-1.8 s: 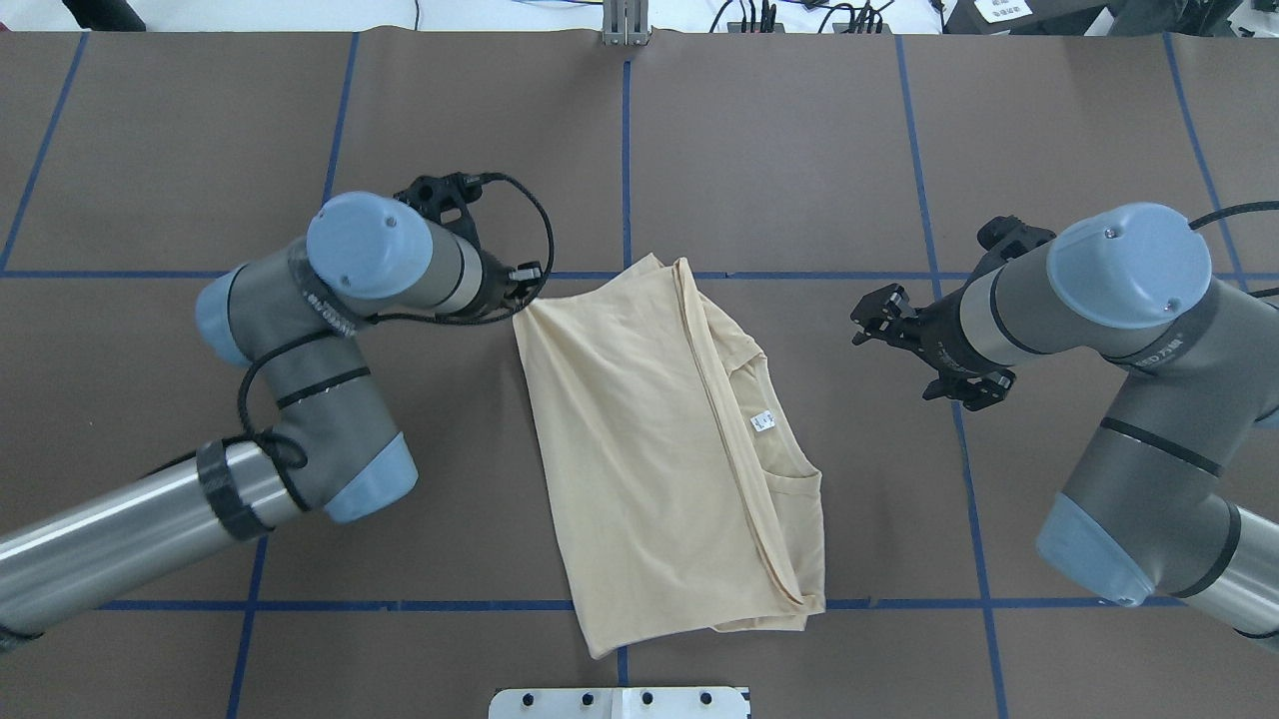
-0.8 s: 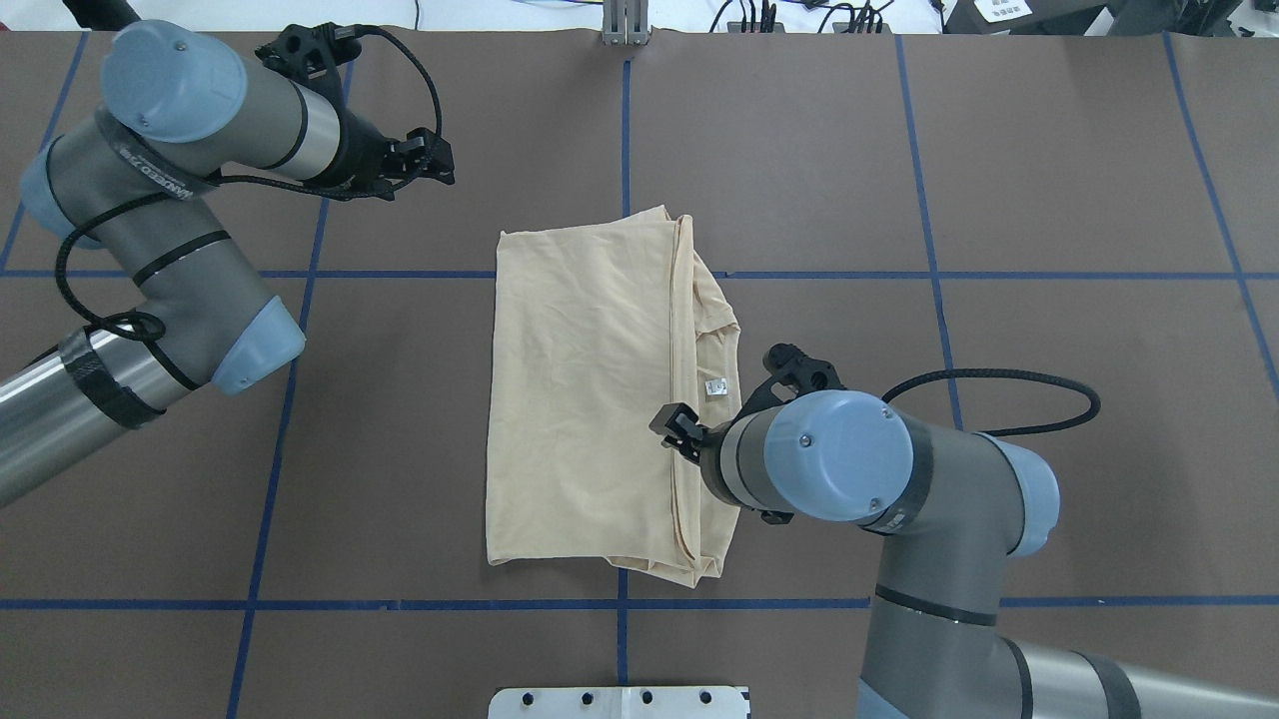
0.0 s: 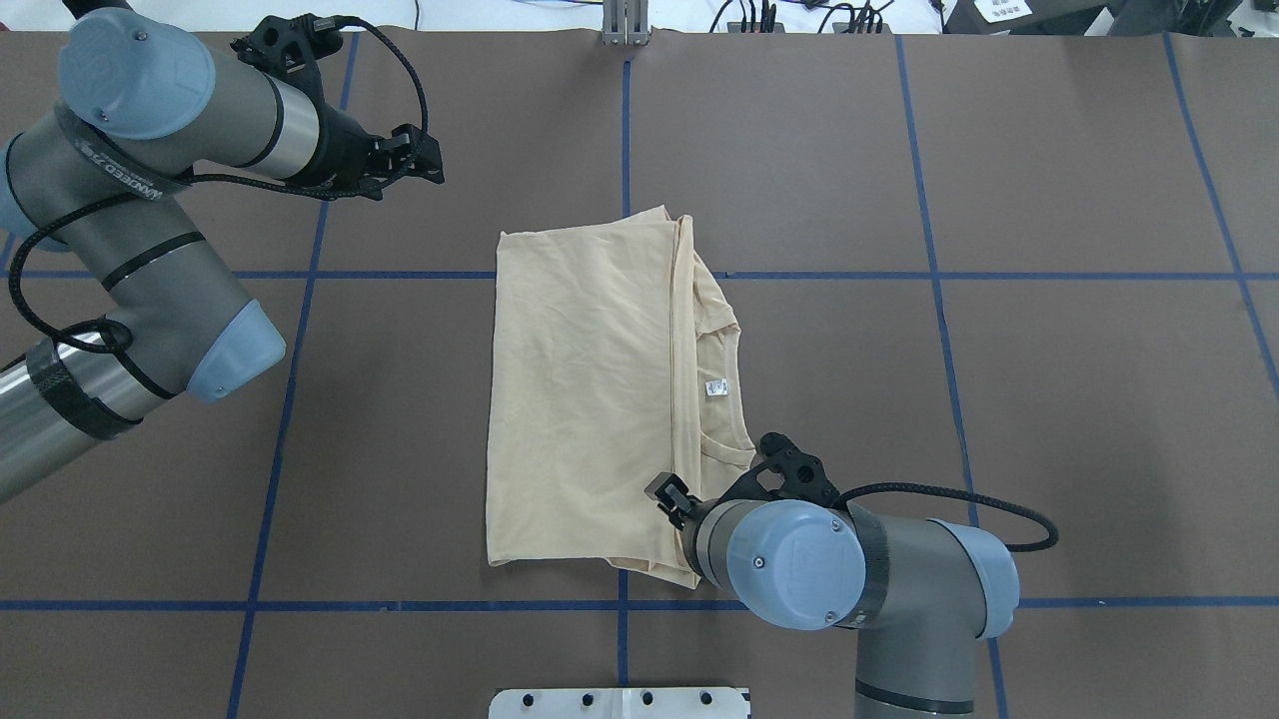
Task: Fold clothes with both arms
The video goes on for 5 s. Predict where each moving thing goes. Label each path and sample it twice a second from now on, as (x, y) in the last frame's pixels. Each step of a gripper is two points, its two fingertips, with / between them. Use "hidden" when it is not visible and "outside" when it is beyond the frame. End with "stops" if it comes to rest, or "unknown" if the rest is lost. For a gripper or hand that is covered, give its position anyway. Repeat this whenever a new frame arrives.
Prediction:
robot's left gripper: (384, 191)/(441, 176) (387, 190)/(443, 174) (387, 189)/(444, 174) (387, 189)/(444, 173) (386, 188)/(444, 172) (396, 212)/(454, 192) (442, 362)/(497, 332) (467, 508)/(518, 473) (486, 576)/(529, 545) (492, 592)/(528, 568) (495, 591)/(525, 571)
robot's right gripper: (671, 508)/(722, 563) (680, 529)/(725, 587) (688, 543)/(719, 583) (702, 555)/(705, 558) (705, 550)/(707, 552) (713, 555)/(715, 558) (716, 574)/(718, 577) stops

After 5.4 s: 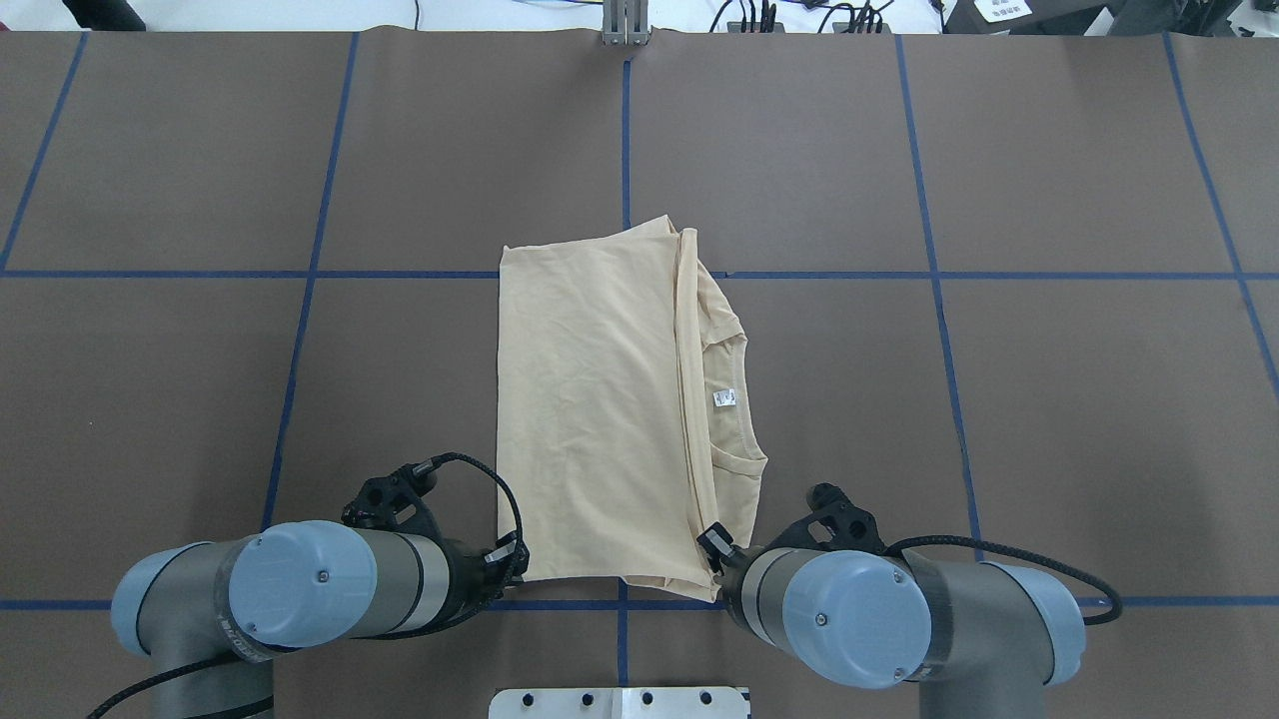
cream shirt: (618, 411) (618, 414) (621, 424) (613, 393) (611, 365) (610, 342) (606, 330) stops
robot's left gripper: (498, 589)/(521, 573) (516, 582)/(516, 581) (504, 596)/(505, 596) (486, 473)/(487, 472) (484, 330)/(485, 330) (483, 272)/(484, 272) (481, 256)/(482, 255) (464, 238)/(483, 227) (390, 193)/(431, 177) (244, 168)/(290, 170) (32, 141)/(80, 160)
robot's right gripper: (724, 576)/(726, 579) (724, 576)/(726, 579) (741, 576)/(743, 579) (747, 466)/(748, 469) (727, 330)/(729, 333) (701, 247)/(703, 249) (694, 225)/(697, 228) (679, 187)/(710, 215) (735, 124)/(792, 166) (915, 113)/(984, 143) (1130, 138)/(1205, 158)

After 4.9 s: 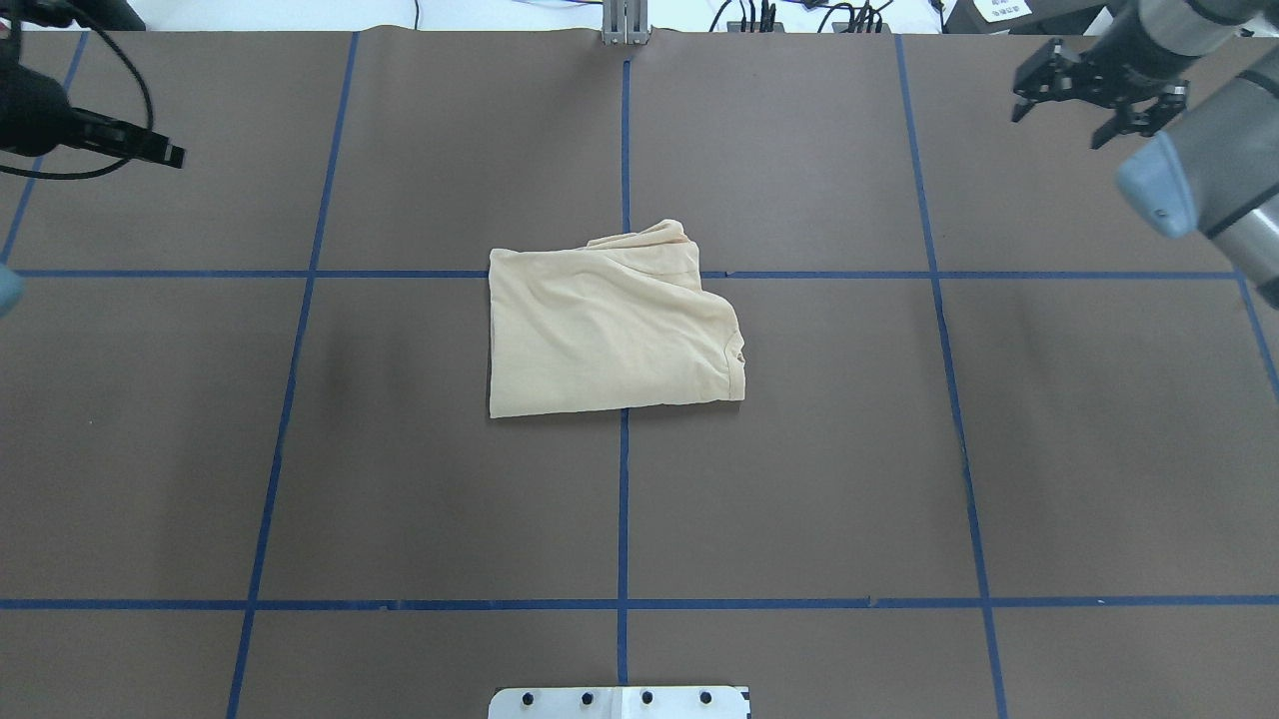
robot's left gripper: (81, 145)/(129, 161) outside outside outside outside outside outside stops
robot's right gripper: (1074, 126)/(1149, 148) outside outside outside outside outside outside outside outside outside outside

